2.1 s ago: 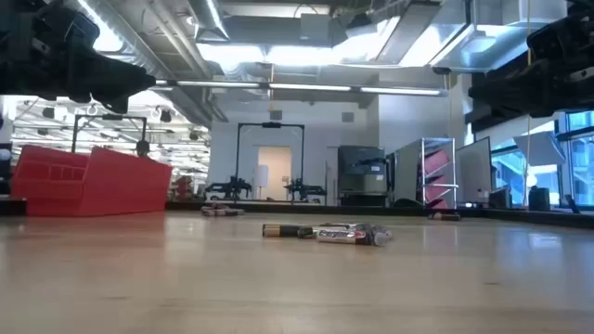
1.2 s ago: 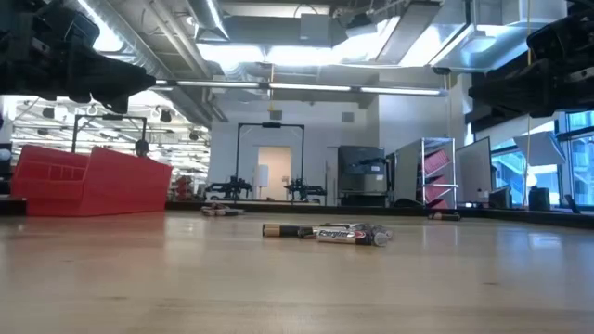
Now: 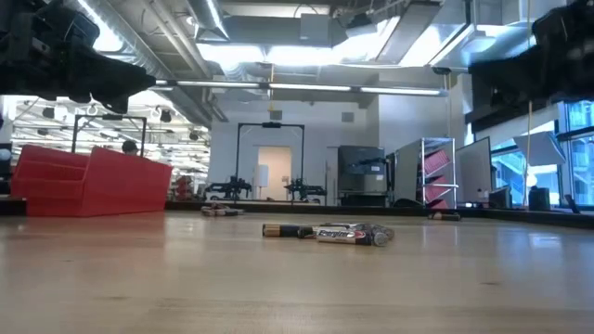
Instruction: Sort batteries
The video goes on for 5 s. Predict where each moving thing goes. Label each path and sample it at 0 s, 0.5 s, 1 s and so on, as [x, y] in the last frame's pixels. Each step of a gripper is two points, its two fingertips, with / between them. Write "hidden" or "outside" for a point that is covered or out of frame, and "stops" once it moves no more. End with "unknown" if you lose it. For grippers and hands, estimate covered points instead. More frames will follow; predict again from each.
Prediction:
dark battery: [354, 228] [354, 228] [354, 228] [354, 228] [354, 228] [354, 228] [353, 228] [351, 228] [350, 227] [358, 179] hidden
black and copper battery: [382, 232] [382, 232] [382, 232] [382, 232] [382, 232] [382, 232] [385, 232] [390, 232] stops
robot's right gripper: [470, 64]/[470, 65] [443, 56]/[443, 56] [366, 69]/[367, 70] [335, 116]/[335, 118] [348, 196]/[346, 202] [350, 218]/[346, 220] [340, 211]/[334, 212] [344, 226]/[337, 224] [350, 244]/[347, 242] [343, 186]/[343, 186] [438, 72]/[438, 73]

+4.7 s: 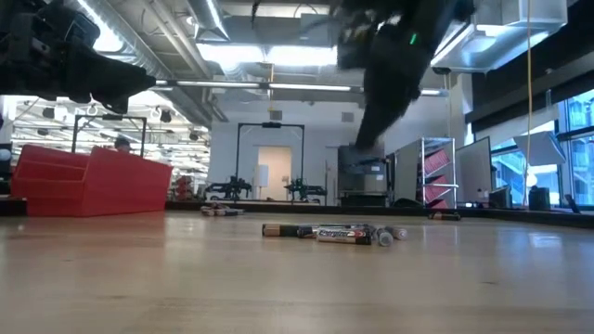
robot's right gripper: [362, 137]/[362, 138] [524, 38]/[524, 40] outside outside outside outside outside outside outside outside outside

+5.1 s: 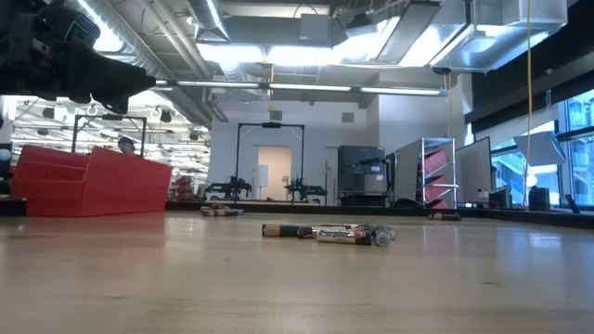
silver and blue battery: [381, 238] [381, 238] [381, 238] [381, 238] [386, 238] [394, 238] [404, 238] [398, 238] [392, 238] [386, 238] [383, 238]
black and copper battery: [385, 232] [385, 232] [385, 232] [385, 232] [390, 233] [394, 221] [399, 200] [482, 72] hidden hidden hidden
robot's right gripper: outside [427, 24]/[432, 37] [381, 121]/[407, 140] [375, 208]/[404, 216] [378, 227]/[399, 231] [396, 245]/[402, 245] [401, 189]/[402, 189] [482, 59]/[482, 60] outside outside outside

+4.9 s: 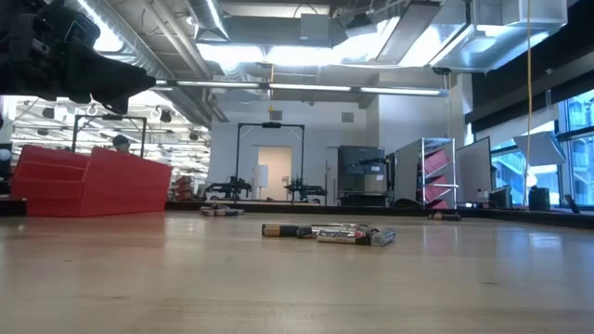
silver and blue battery: [383, 238] [383, 238] [383, 238] [383, 238] [383, 238] [383, 238] [383, 238] [383, 238] [383, 238] [400, 239] [418, 240]
black-ended battery: [366, 232] [366, 232] [366, 232] [366, 232] [366, 232] [366, 232] [366, 232] [366, 232] [366, 232] [380, 227] [394, 221]
robot's right gripper: outside outside outside outside outside outside outside [419, 90]/[416, 103] [357, 195]/[375, 203] [362, 233]/[383, 235] [389, 257]/[391, 257]

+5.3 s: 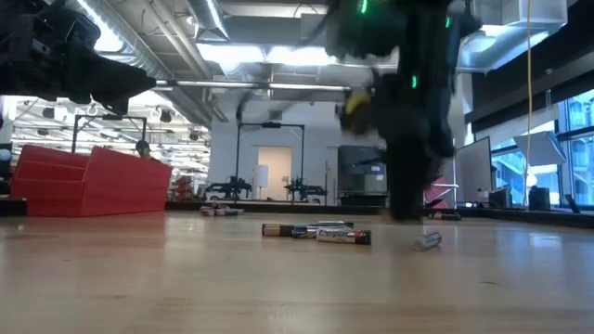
silver and blue battery: [428, 241] [449, 243] [456, 244] stops
black-ended battery: [402, 218] [422, 106] hidden hidden hidden hidden hidden hidden hidden hidden hidden
robot's right gripper: [395, 211]/[396, 211] [492, 48]/[492, 50] outside outside outside outside outside outside outside outside outside

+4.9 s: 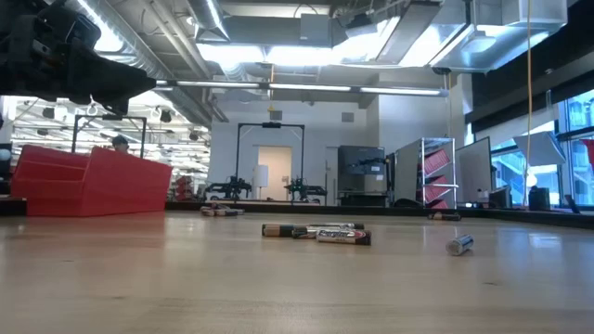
robot's left gripper: [155, 87]/[147, 81] [155, 87]/[147, 81] [155, 87]/[147, 81] [155, 87]/[147, 81] [155, 87]/[147, 81] [155, 87]/[147, 81] [155, 88]/[147, 82] [155, 88]/[147, 82] [155, 88]/[147, 82] [156, 73]/[148, 64] [156, 73]/[148, 64]
robot's right gripper: outside outside outside outside [383, 97]/[383, 100] [304, 163]/[304, 168] [351, 162]/[358, 164] [435, 200]/[439, 198] [439, 205]/[443, 204] [442, 207]/[446, 205] [431, 198]/[437, 197]

